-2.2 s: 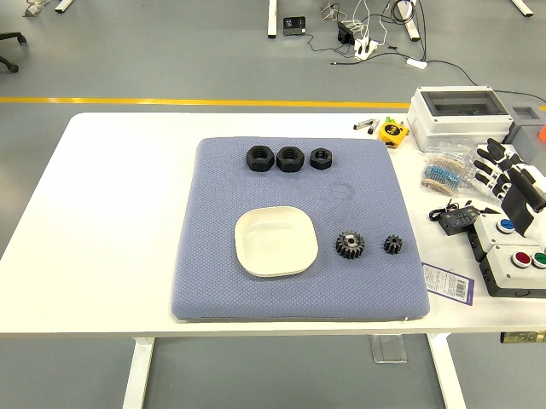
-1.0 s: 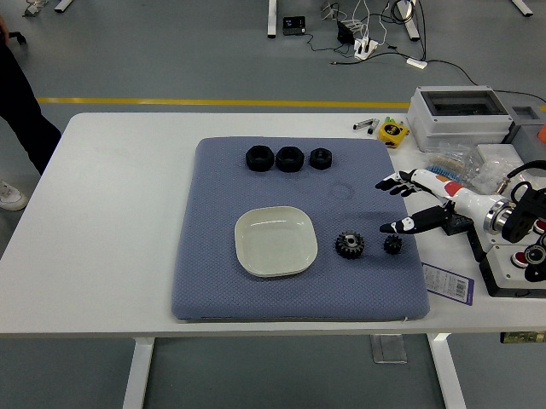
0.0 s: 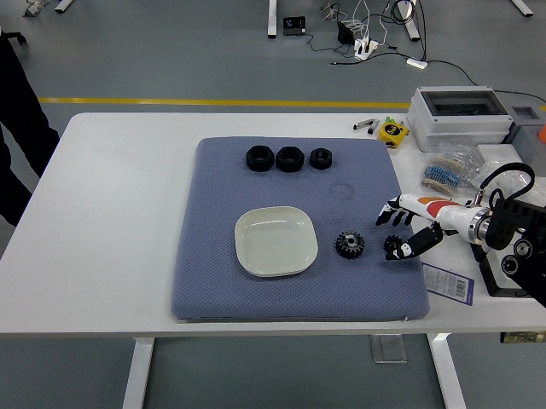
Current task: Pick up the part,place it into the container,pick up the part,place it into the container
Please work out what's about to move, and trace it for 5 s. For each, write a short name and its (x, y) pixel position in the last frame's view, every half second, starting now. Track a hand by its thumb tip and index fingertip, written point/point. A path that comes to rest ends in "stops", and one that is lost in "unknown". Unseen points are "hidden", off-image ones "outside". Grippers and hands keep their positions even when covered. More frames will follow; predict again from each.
white and black robot hand: (386, 257)/(376, 224) (389, 258)/(381, 228) (397, 252)/(383, 228) (397, 252)/(386, 234) (400, 253)/(387, 236) (399, 251)/(384, 233) (408, 249)/(397, 232) (399, 254)/(391, 211) (382, 258)/(372, 214) (386, 256)/(376, 225) (396, 251)/(386, 238)

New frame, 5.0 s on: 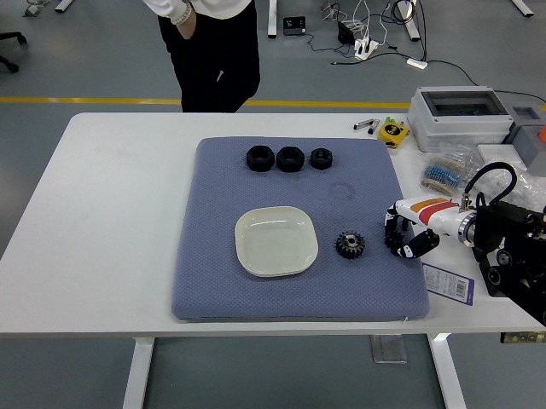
small black gear: (393, 242) (396, 244) (394, 244) (391, 243) (393, 244) (397, 250) (396, 247) (384, 228) (354, 215) (303, 216) (293, 239)
white and black robot hand: (396, 251)/(386, 238) (398, 254)/(388, 239) (398, 254)/(384, 238) (398, 251)/(380, 234) (400, 252)/(383, 237) (402, 260)/(387, 245) (400, 257)/(387, 242) (386, 238)/(375, 224) (356, 225)/(345, 211) (306, 227)/(294, 214) (286, 248)/(289, 230)

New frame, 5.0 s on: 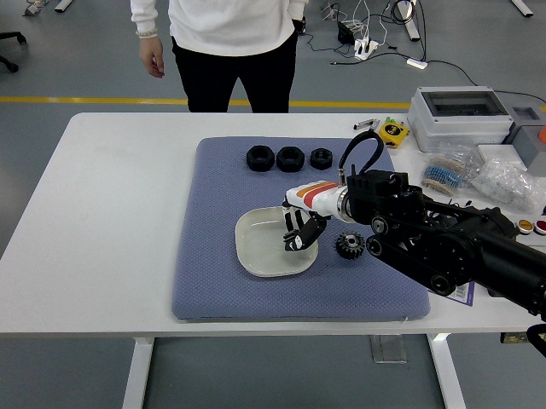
small black gear: (293, 239) (298, 259) stops
large black gear: (350, 245) (350, 245) (350, 245) (350, 245) (349, 247) (351, 248) (356, 247) (357, 247) (354, 247) (354, 245) (347, 228)
white and black robot hand: (286, 248)/(289, 230) (282, 235)/(272, 183) (331, 229)/(324, 185) (356, 263)/(347, 225) (349, 268)/(340, 237) (344, 266)/(337, 241) (347, 263)/(342, 238) (346, 263)/(343, 239) (343, 262)/(340, 239) (344, 260)/(342, 238) (335, 240)/(334, 221)

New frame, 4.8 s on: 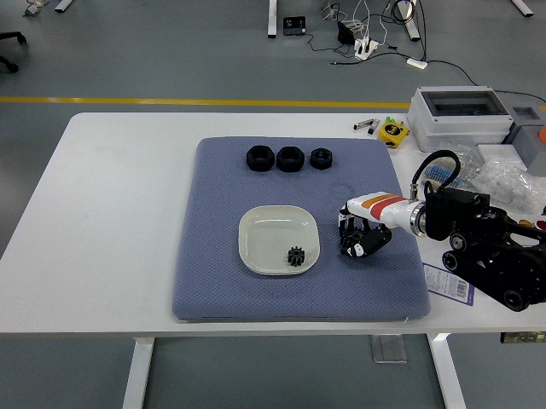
large black gear: (353, 239) (337, 211) (293, 210) (290, 217) (293, 227) (286, 227) (282, 225) (284, 240) (285, 244) stops
white and black robot hand: (343, 251)/(341, 232) (324, 224)/(324, 204) (279, 222)/(280, 202) (278, 231)/(279, 210) (280, 240)/(281, 219) (275, 241)/(274, 219) (270, 239)/(270, 218) (266, 249)/(267, 224) (257, 247)/(248, 204) (241, 233)/(232, 179) (250, 169)/(254, 125)

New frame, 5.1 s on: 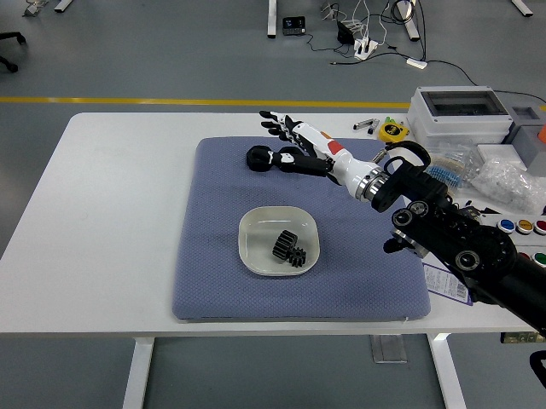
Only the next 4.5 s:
white and black robot hand: (253, 154)/(260, 112) (344, 89)/(321, 95) (407, 66)/(353, 83) (467, 107)/(423, 122) (510, 141)/(462, 153) (544, 155)/(503, 160) (544, 153)/(517, 155) (544, 144)/(514, 146) (544, 140)/(516, 142) (544, 136)/(520, 138)

